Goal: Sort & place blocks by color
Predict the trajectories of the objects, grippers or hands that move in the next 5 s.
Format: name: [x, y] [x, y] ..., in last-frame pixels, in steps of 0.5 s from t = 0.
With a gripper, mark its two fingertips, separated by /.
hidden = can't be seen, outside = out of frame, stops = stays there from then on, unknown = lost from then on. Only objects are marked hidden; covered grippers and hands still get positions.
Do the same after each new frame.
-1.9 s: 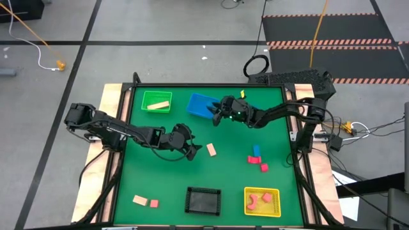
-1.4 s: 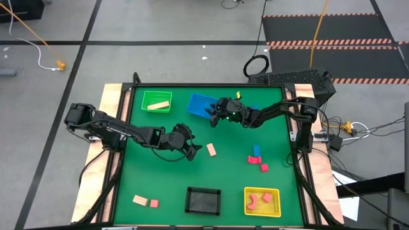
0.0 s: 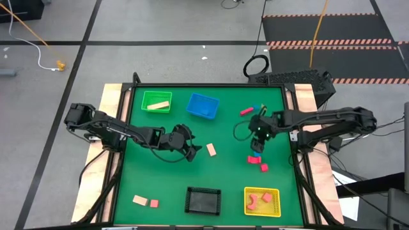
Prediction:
red arch block: [254, 160] [254, 160] [254, 160] [254, 159] [247, 154] [238, 148] [230, 144] [221, 144] [213, 144] [206, 144] [205, 151]
robot's left gripper: [195, 137]/[202, 147] [196, 138]/[202, 148] [196, 139]/[202, 148] [196, 138]/[202, 148] [196, 139]/[202, 148] [200, 139]/[206, 149] [209, 135]/[212, 150] [210, 135]/[212, 150] [209, 137]/[211, 152] [210, 142]/[211, 148] [208, 150]/[209, 157]
robot's right gripper: [251, 143]/[255, 136] [251, 161]/[252, 152] [250, 164]/[250, 155] [249, 162]/[249, 153] [246, 160]/[246, 156] [230, 157]/[229, 152] [230, 142]/[229, 137] [214, 143]/[214, 138] [203, 145]/[203, 139] [204, 148]/[203, 142] [208, 150]/[207, 139]

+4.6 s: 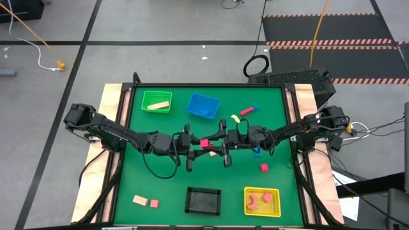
red arch block: [206, 144] [204, 153] [199, 178] [198, 191] [201, 198] [207, 201] stops
robot's left gripper: [210, 143]/[210, 149] [208, 153]/[208, 160] [202, 180]/[202, 185] [199, 197]/[199, 201] [197, 198]/[197, 204] [200, 202]/[199, 210] [201, 194]/[200, 201] [192, 167]/[192, 176] [184, 154]/[187, 162] stops
robot's right gripper: [204, 148]/[203, 142] [213, 150]/[212, 138] [228, 152]/[230, 142] [230, 154]/[231, 144] [230, 154]/[231, 144] [230, 154]/[231, 144] [228, 151]/[230, 141] [216, 148]/[221, 140] [208, 146]/[214, 140] [205, 152]/[211, 144] [206, 152]/[214, 145]

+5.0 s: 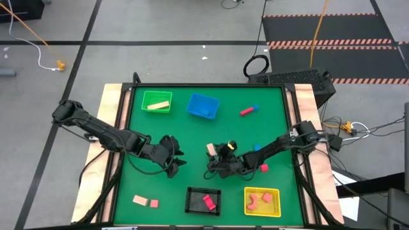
tan wooden block: [212, 149] [212, 149] [210, 149] [207, 149] [204, 149] [201, 147] [196, 136] [191, 125] [181, 112] hidden hidden
robot's left gripper: [184, 154]/[187, 162] [184, 154]/[186, 162] [183, 154]/[186, 162] [188, 147]/[192, 154] [196, 144]/[200, 149] [199, 145]/[203, 150] [201, 147]/[202, 149] [200, 137]/[201, 139] [180, 111]/[182, 112] [160, 101]/[162, 102] [157, 100]/[162, 102]
robot's right gripper: [206, 152]/[214, 145] [209, 152]/[216, 144] [210, 151]/[212, 148] [207, 147]/[208, 142] [205, 149]/[206, 144] [202, 151]/[203, 146] [204, 151]/[206, 143] [221, 150]/[225, 137] [238, 134]/[245, 124] [248, 119]/[257, 112] [254, 128]/[263, 122]

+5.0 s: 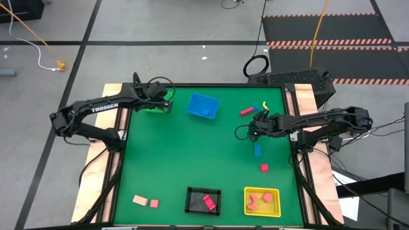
blue rectangular block: [258, 151] [258, 151] [258, 151] hidden hidden [222, 149] [222, 156] [219, 163] [212, 169] stops
robot's left gripper: [157, 100]/[162, 102] [153, 95]/[158, 96] [157, 97]/[162, 99] [163, 99]/[168, 101] [179, 115]/[183, 118] [196, 139]/[195, 146] [207, 148]/[206, 155] [210, 158]/[208, 165] [209, 163]/[207, 170] [210, 163]/[208, 170] [209, 167]/[208, 170]
robot's right gripper: [254, 128]/[263, 122] [252, 140]/[261, 136] [252, 148]/[262, 145] [254, 151]/[260, 148] [250, 149]/[253, 147] [223, 145]/[224, 141] [222, 158]/[221, 155] [218, 163]/[217, 161] [211, 169]/[210, 167] stops

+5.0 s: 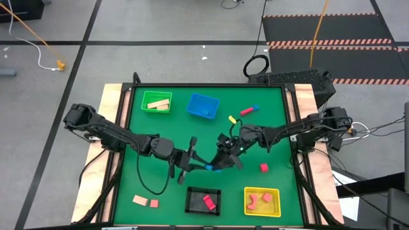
blue rectangular block: [213, 168] [213, 160] [209, 128] [195, 103] hidden hidden [197, 104] stops
long red block: [247, 111] [247, 111] [247, 111] [247, 111] [247, 111] [247, 111] hidden hidden hidden [230, 116] [218, 131]
robot's left gripper: [209, 167]/[208, 170] [210, 159]/[209, 161] [208, 124]/[208, 126] [195, 101]/[196, 102] [197, 105]/[198, 107] [198, 104]/[201, 107] [205, 122]/[208, 126] [206, 135]/[208, 140] [206, 140]/[208, 145] [205, 140]/[206, 146] [209, 136]/[211, 142]
robot's right gripper: [212, 169]/[210, 166] [218, 156]/[215, 154] [229, 138]/[227, 133] [232, 132]/[231, 126] [232, 127]/[234, 120] [243, 119]/[247, 110] [243, 117]/[244, 108] [244, 116]/[245, 108] [245, 115]/[245, 113] [235, 116]/[236, 115] [215, 133]/[215, 131]

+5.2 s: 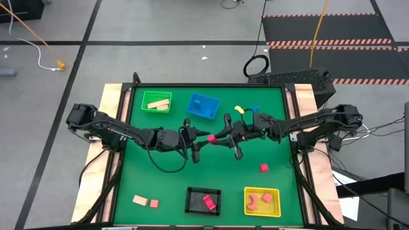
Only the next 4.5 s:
long red block: [212, 139] [210, 146] [210, 147] [210, 148] [210, 147] [210, 146] [207, 160] [201, 185] [198, 198] [200, 200]
robot's left gripper: [211, 134]/[212, 141] [210, 146]/[211, 153] [212, 146]/[212, 153] [213, 147]/[213, 155] [214, 144]/[214, 151] [214, 146]/[214, 149] [211, 158]/[210, 161] [197, 193]/[197, 195] [195, 204]/[195, 207] [197, 204]/[197, 207]
robot's right gripper: [212, 142]/[211, 140] [209, 147]/[209, 145] [210, 152]/[209, 150] [210, 152]/[209, 150] [210, 151]/[209, 149] [209, 150]/[209, 147] [224, 151]/[222, 139] [232, 152]/[233, 143] [237, 148]/[241, 142] [238, 148]/[242, 141]

